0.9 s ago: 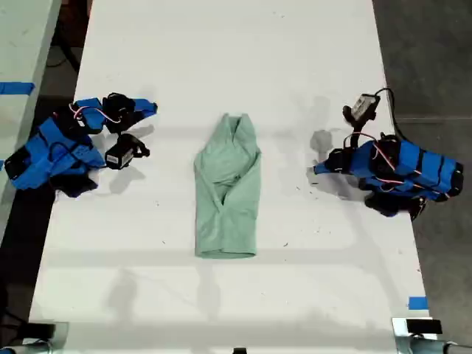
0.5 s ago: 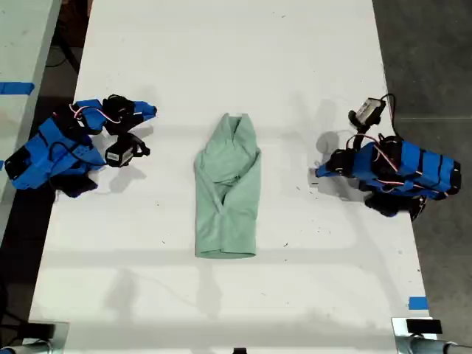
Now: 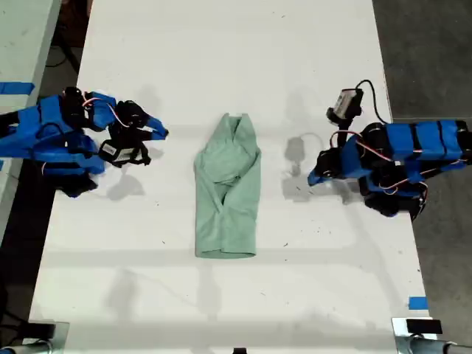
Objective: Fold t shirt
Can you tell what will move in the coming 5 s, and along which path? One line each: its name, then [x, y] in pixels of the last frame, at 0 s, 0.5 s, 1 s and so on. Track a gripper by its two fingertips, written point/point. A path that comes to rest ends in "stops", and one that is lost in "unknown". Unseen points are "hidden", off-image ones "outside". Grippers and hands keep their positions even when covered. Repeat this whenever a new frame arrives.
green t-shirt: [228, 190] [228, 190] [227, 190] [226, 191] [227, 176] [229, 159] [230, 150] stops
robot's left gripper: [171, 132]/[171, 132] [208, 220]/[221, 217] [205, 249]/[221, 248] [203, 248]/[203, 248] [211, 237]/[211, 237] [213, 129]/[213, 129] [190, 74]/[201, 60] [157, 82]/[157, 82] [170, 137]/[170, 137] [164, 152]/[165, 151] [165, 150]/[167, 150]
robot's right gripper: [312, 182]/[312, 182] [270, 227]/[257, 230] [258, 237]/[246, 241] [249, 239]/[245, 241] [242, 231]/[240, 232] [245, 151]/[243, 151] [288, 103]/[268, 94] [314, 142]/[314, 141] [306, 190]/[301, 189] [314, 184]/[309, 188] [314, 184]/[311, 187]

